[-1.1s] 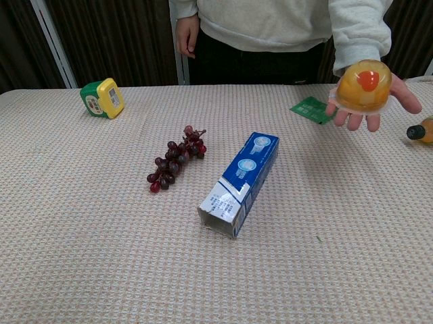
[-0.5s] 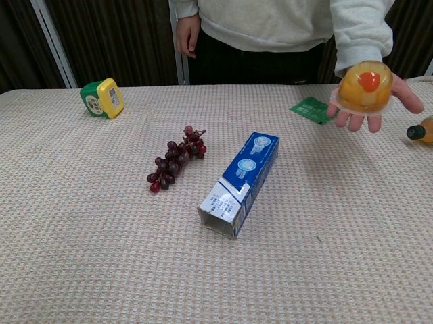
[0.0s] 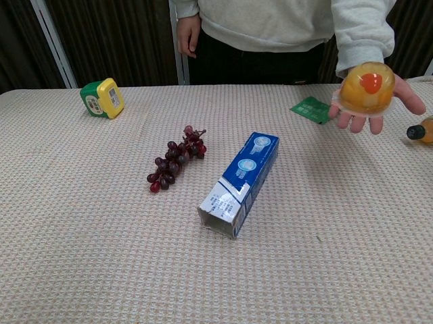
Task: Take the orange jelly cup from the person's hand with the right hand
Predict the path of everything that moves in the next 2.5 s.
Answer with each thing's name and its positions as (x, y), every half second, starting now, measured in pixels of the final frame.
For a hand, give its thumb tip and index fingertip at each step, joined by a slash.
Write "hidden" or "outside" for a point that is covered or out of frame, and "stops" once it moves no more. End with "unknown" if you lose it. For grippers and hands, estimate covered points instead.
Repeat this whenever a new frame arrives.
orange jelly cup: (366, 90) (365, 89) (363, 87) (369, 80) (392, 51) hidden
human hand on the right: (422, 112)/(375, 132) (420, 112)/(375, 132) (419, 112)/(371, 131) (419, 113)/(367, 128) (416, 113)/(363, 130) (413, 113)/(360, 129)
right robot hand: outside (428, 92)/(409, 26) (340, 108)/(325, 63) (341, 83)/(346, 68) (361, 53)/(368, 38) outside

